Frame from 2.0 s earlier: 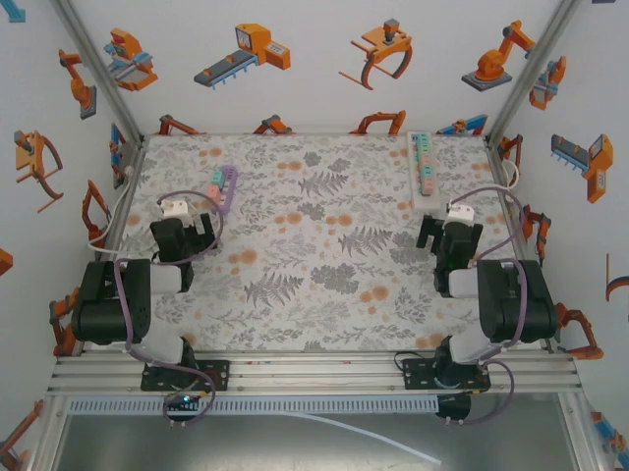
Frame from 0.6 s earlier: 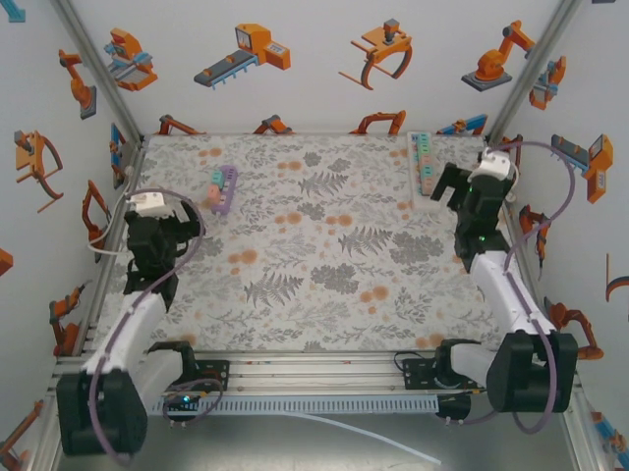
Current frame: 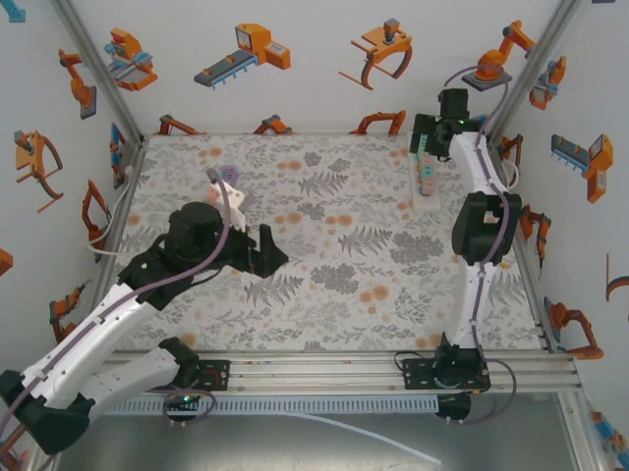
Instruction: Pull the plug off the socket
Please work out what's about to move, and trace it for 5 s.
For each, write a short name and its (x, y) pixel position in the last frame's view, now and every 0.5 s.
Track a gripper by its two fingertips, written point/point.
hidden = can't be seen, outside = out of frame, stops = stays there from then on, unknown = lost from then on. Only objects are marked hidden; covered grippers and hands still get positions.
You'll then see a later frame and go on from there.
white power strip: (424, 172) (425, 173) (412, 178) (358, 235) (346, 250) (334, 266) (326, 277) stops
pink plug: (429, 184) (429, 186) (421, 195) (388, 243) (379, 254) (369, 265) (363, 272) stops
teal plug: (428, 174) hidden hidden (372, 236) (363, 249) (353, 262) (347, 271) stops
pink plug: (427, 163) hidden hidden hidden hidden hidden (329, 271) stops
green plug: (425, 152) hidden hidden (345, 219) (333, 238) (321, 257) (313, 270) stops
teal plug: (424, 142) (422, 142) (404, 151) (333, 212) (319, 234) (305, 255) (296, 270) stops
robot's left gripper: (258, 228)/(287, 241) (308, 254)/(328, 286) (295, 240)/(318, 274) (248, 226)/(282, 246) (229, 238)/(266, 246) (232, 242)/(269, 248) (231, 244)/(268, 247) (226, 252)/(259, 243) (241, 253)/(273, 246) (252, 258)/(278, 253) (259, 261)/(278, 257)
robot's right gripper: (420, 136)/(452, 141) (412, 169)/(437, 171) (401, 181)/(422, 179) (354, 240)/(368, 223) (336, 287)/(337, 262) (326, 289)/(327, 260) (319, 256)/(331, 222) (365, 215)/(391, 221) (382, 244)/(392, 267) (378, 253)/(383, 270) (379, 259)/(384, 274)

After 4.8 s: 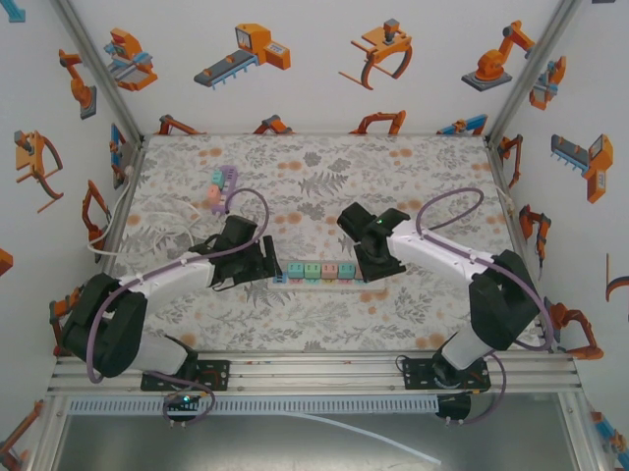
pink plug: (363, 272) (363, 272) (364, 271) (369, 264) (379, 250) (390, 235) (372, 276) (361, 305) (363, 311) stops
robot's left gripper: (257, 262)/(278, 258) (260, 261)/(278, 257) (262, 260)/(278, 256) (267, 257)/(282, 254) (254, 260)/(274, 255) (236, 237)/(269, 234) (241, 253)/(267, 276) (250, 269)/(264, 306) (250, 270)/(264, 307) (251, 269)/(267, 303) (235, 253)/(266, 265)
robot's right gripper: (378, 257)/(383, 272) (378, 261)/(382, 274) (378, 263)/(382, 274) (383, 261)/(386, 272) (399, 230)/(402, 242) (401, 221)/(410, 227) (362, 265)/(371, 266) (358, 286)/(368, 287) (354, 291)/(365, 292) (375, 281)/(391, 283) (375, 235)/(393, 231)

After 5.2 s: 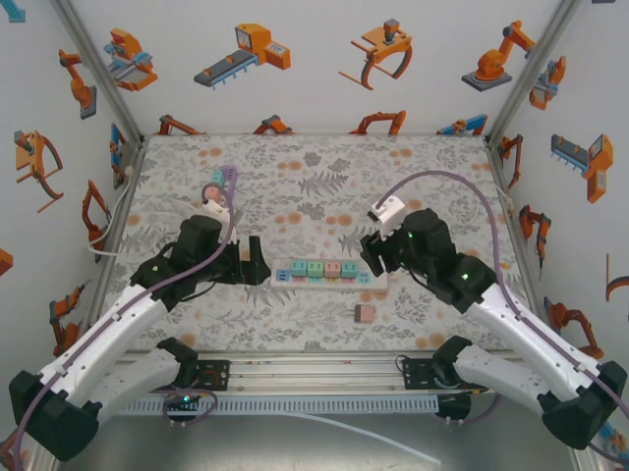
teal plug: (349, 270) (349, 270) (349, 270) (349, 270) (349, 270) (350, 265) (345, 255) (342, 265) (341, 286) (341, 305) (336, 310)
robot's left gripper: (237, 252)/(269, 255) (238, 249)/(269, 239) (252, 255)/(276, 247) (264, 262)/(281, 256) (266, 261)/(281, 255) (265, 260)/(281, 254) (258, 261)/(279, 253) (242, 238)/(272, 233) (249, 243)/(273, 264) (271, 271)/(281, 309) (271, 272)/(281, 311)
robot's right gripper: (358, 239)/(376, 225) (336, 270)/(340, 247) (333, 272)/(335, 258) (333, 270)/(334, 260) (334, 271)/(334, 260) (333, 269)/(334, 258) (332, 258)/(334, 247) (342, 227)/(349, 220) (348, 247)/(354, 250) (342, 283)/(350, 286) (330, 290)/(339, 292)

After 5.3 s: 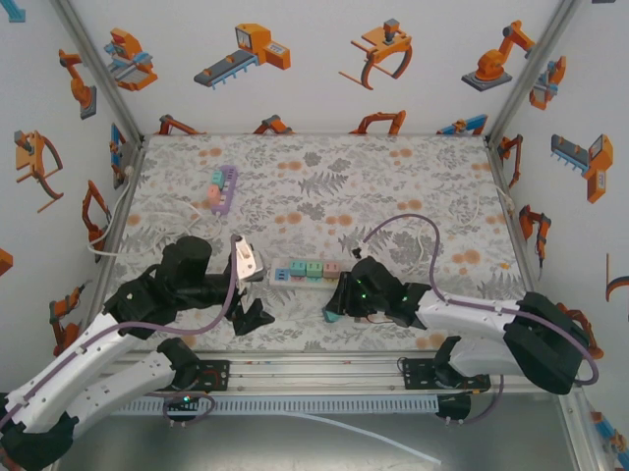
pink plug: (331, 269) (331, 269) (331, 269) (331, 269) (331, 269) (331, 269) (330, 269) (331, 264) (332, 259) (334, 252) (334, 263)
robot's left gripper: (270, 271)/(281, 310) (265, 263)/(280, 300) (245, 240)/(274, 265) (234, 248)/(267, 242) (237, 258)/(270, 248) (252, 260)/(273, 253) (264, 261)/(276, 257) (265, 261)/(276, 257) (265, 262)/(277, 257) (254, 257)/(274, 250) (235, 238)/(265, 235)
robot's right gripper: (330, 290)/(341, 292) (337, 276)/(350, 276) (343, 249)/(359, 235) (321, 276)/(326, 249) (317, 277)/(321, 253) (315, 270)/(317, 256) (314, 270)/(316, 259) (314, 270)/(316, 259) (314, 258)/(316, 247) (324, 241)/(330, 231) (345, 242)/(351, 240)

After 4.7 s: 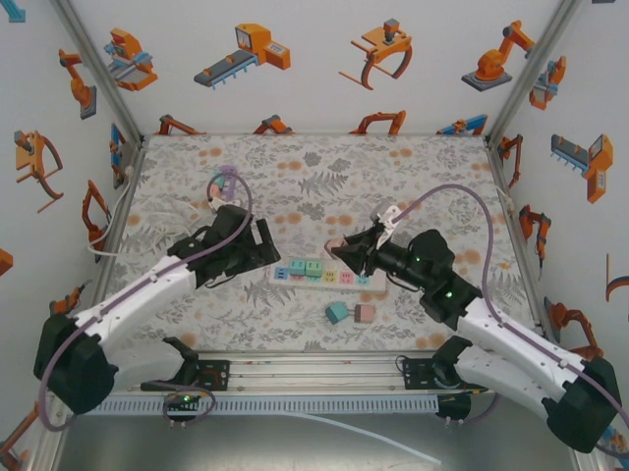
pink plug: (335, 248) (333, 277) (317, 312) (312, 313) stops
robot's left gripper: (247, 249)/(273, 241) (224, 241)/(258, 246) (238, 259)/(263, 281) (237, 261)/(262, 284) (230, 259)/(259, 279) (199, 257)/(234, 256) (213, 251)/(247, 244) (238, 252)/(269, 245) (246, 256)/(276, 250) (251, 258)/(274, 253) (256, 260)/(272, 256)
robot's right gripper: (337, 236)/(344, 228) (340, 253)/(346, 253) (317, 288)/(324, 290) (307, 288)/(316, 291) (317, 278)/(328, 280) (344, 252)/(360, 239) (317, 269)/(325, 244) (302, 284)/(305, 257) (302, 280)/(306, 255) (301, 275)/(304, 257) (298, 271)/(300, 259)

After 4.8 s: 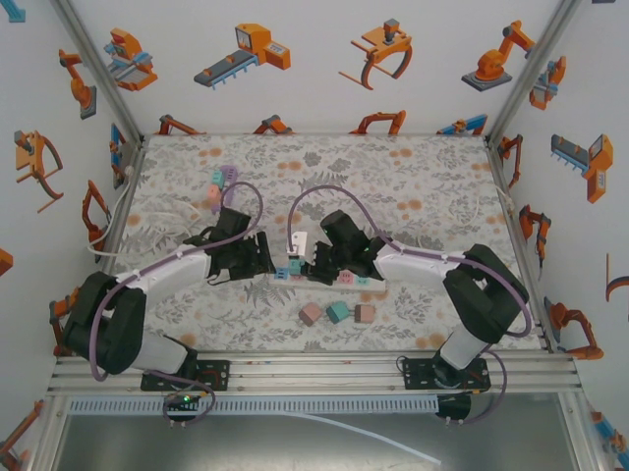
green plug: (313, 269) (313, 269) (313, 269) (316, 269) (321, 259) (330, 247) (370, 264) (396, 290) (388, 304) stops
robot's left gripper: (254, 260)/(272, 256) (259, 258)/(274, 254) (263, 259)/(278, 255) (266, 260)/(281, 255) (262, 259)/(280, 254) (243, 250)/(275, 246) (241, 235)/(271, 245) (255, 246)/(279, 267) (256, 248)/(280, 268) (253, 247)/(279, 264) (247, 246)/(276, 259)
robot's right gripper: (298, 273)/(300, 259) (298, 270)/(299, 260) (298, 270)/(300, 259) (302, 269)/(303, 258) (304, 258)/(306, 247) (321, 235)/(329, 227) (383, 235)/(392, 237) (409, 273)/(418, 279) (390, 286)/(398, 291) (390, 288)/(401, 297) (403, 266)/(417, 273)

